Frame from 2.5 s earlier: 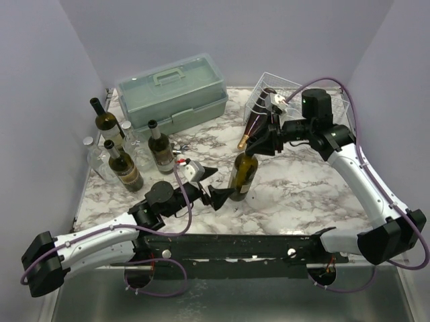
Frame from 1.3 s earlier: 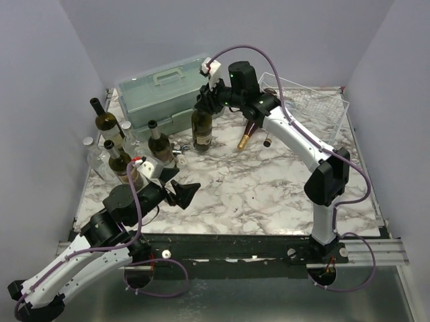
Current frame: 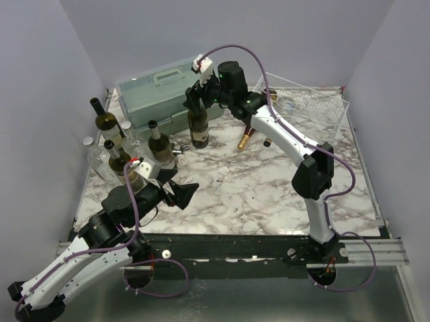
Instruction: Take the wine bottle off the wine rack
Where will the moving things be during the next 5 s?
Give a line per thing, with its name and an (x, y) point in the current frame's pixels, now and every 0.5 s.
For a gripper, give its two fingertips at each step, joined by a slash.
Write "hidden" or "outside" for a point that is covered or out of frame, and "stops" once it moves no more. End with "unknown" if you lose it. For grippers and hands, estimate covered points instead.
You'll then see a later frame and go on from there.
robot's left gripper: (178, 170)/(198, 183) (183, 172)/(202, 184) (189, 174)/(208, 184) (198, 170)/(218, 177) (207, 163)/(228, 171) (211, 162)/(232, 171) (216, 160)/(237, 168) (229, 147)/(250, 156) (236, 138)/(255, 143) (238, 141)/(256, 144) (238, 140)/(253, 141)
robot's right gripper: (182, 105)/(196, 89) (189, 106)/(204, 87) (213, 129)/(225, 106) (248, 151)/(260, 134) (261, 160)/(274, 149) (264, 152)/(280, 149) (269, 144)/(286, 145) (269, 146)/(287, 148) (272, 145)/(290, 147) (275, 143)/(293, 146) (278, 141)/(295, 144)

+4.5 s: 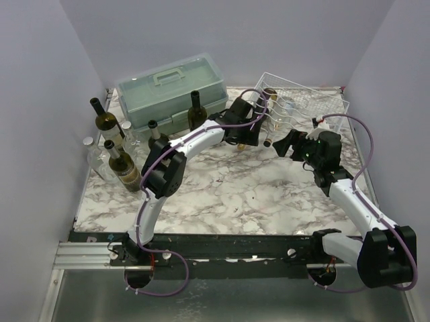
robot's left gripper: (238, 141)/(256, 144) (238, 140)/(253, 141) (238, 144)/(253, 146) (235, 140)/(251, 141) (235, 144)/(251, 144) (235, 149)/(251, 152) (226, 158)/(244, 165) (193, 168)/(215, 176) (176, 178)/(198, 183) (171, 181)/(193, 185) (171, 182)/(193, 187)
robot's right gripper: (275, 143)/(292, 146) (277, 141)/(295, 144) (278, 140)/(295, 144) (278, 140)/(295, 144) (276, 141)/(293, 144) (270, 147)/(285, 147) (252, 146)/(265, 145) (236, 141)/(253, 147) (238, 141)/(248, 148) (240, 141)/(245, 145) (239, 145)/(243, 148)

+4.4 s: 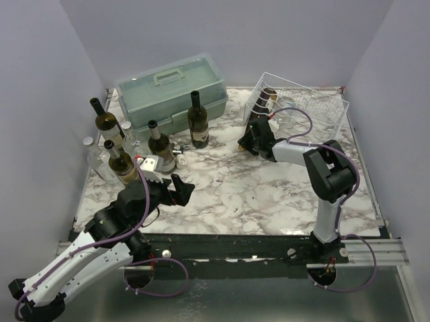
red wine bottle with gold foil: (257, 117) (254, 123) (251, 129) (247, 136) (246, 139) (244, 143) (241, 148) (238, 148) (232, 154) (234, 153) (237, 152)
robot's left gripper: (172, 180)/(193, 185) (171, 182)/(193, 187) (171, 182)/(193, 187) (171, 182)/(193, 187) (170, 182)/(193, 186) (171, 181)/(193, 186) (171, 182)/(194, 187) (171, 181)/(194, 187) (170, 180)/(193, 186) (184, 173)/(204, 187) (204, 170)/(217, 194)
robot's right gripper: (240, 142)/(246, 146) (240, 144)/(244, 147) (236, 151)/(240, 154) (229, 162)/(233, 166) (227, 167)/(231, 170) (227, 171)/(232, 174) (224, 176)/(228, 179) (222, 177)/(226, 180) (228, 186)/(233, 188) (240, 183)/(245, 183) (252, 180)/(257, 178)

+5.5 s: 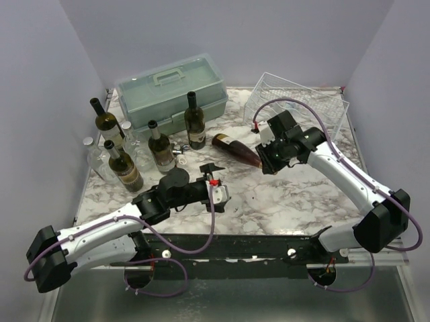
red wine bottle with gold foil: (240, 151) (241, 155) (241, 157) (241, 159) (242, 160) (238, 161) (229, 166) (224, 167) (221, 167) (218, 167) (210, 165)
robot's left gripper: (225, 169)/(231, 196) (254, 161)/(258, 186) (265, 151)/(270, 175) (264, 156)/(267, 166) (262, 157)/(265, 166) (257, 158)/(260, 168) (246, 158)/(251, 168) (237, 157)/(243, 166) (233, 155)/(240, 164) (227, 149)/(235, 157) (219, 142)/(227, 149)
robot's right gripper: (265, 171)/(269, 168) (268, 171)/(273, 167) (267, 171)/(272, 167) (267, 171)/(272, 167) (262, 171)/(274, 160) (261, 155)/(275, 140) (256, 148)/(270, 135) (265, 154)/(275, 148) (272, 153)/(280, 146) stops

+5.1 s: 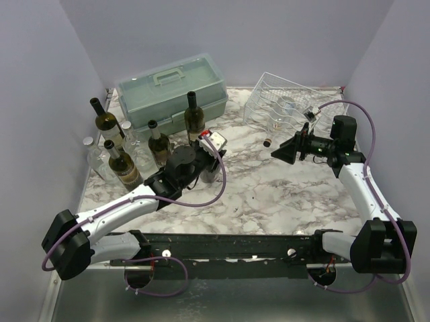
red wine bottle with gold foil: (209, 165) (199, 167) (189, 165) (191, 163) (195, 154) stops
robot's left gripper: (216, 141)/(225, 148) (202, 142)/(211, 147) (184, 138)/(194, 141) (188, 137)/(198, 140) (188, 128)/(198, 131) (183, 113)/(205, 120) (175, 113)/(200, 122) (161, 131)/(185, 144) (159, 164)/(181, 175) (153, 164)/(177, 175) (150, 163)/(175, 173)
robot's right gripper: (272, 153)/(280, 146) (272, 153)/(280, 146) (272, 153)/(280, 146) (272, 153)/(280, 146) (272, 154)/(280, 146) (272, 154)/(280, 146) (273, 154)/(281, 145) (274, 154)/(283, 142) (269, 150)/(280, 144) (261, 139)/(280, 140) (262, 140)/(278, 147)

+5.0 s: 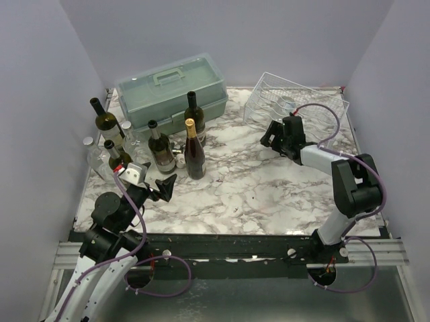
clear glass bottle with cork: (279, 119) (279, 119) (279, 119) (279, 119) (279, 119) (279, 119) (280, 119) (280, 122) (279, 126) (277, 133) (274, 137)
white wire wine rack: (296, 111) (296, 111) (296, 111) (296, 111) (296, 111) (296, 111) (296, 112) (296, 113) (295, 116) (294, 119) (291, 122)
robot's right gripper: (262, 140)/(278, 147) (263, 135)/(275, 143) (265, 133)/(272, 138) (265, 134)/(271, 138) (258, 127)/(273, 138) (255, 129)/(269, 140) (260, 134)/(267, 139) (263, 138)/(267, 142) (262, 143)/(267, 147) (260, 154)/(265, 157) (259, 157)/(263, 161)

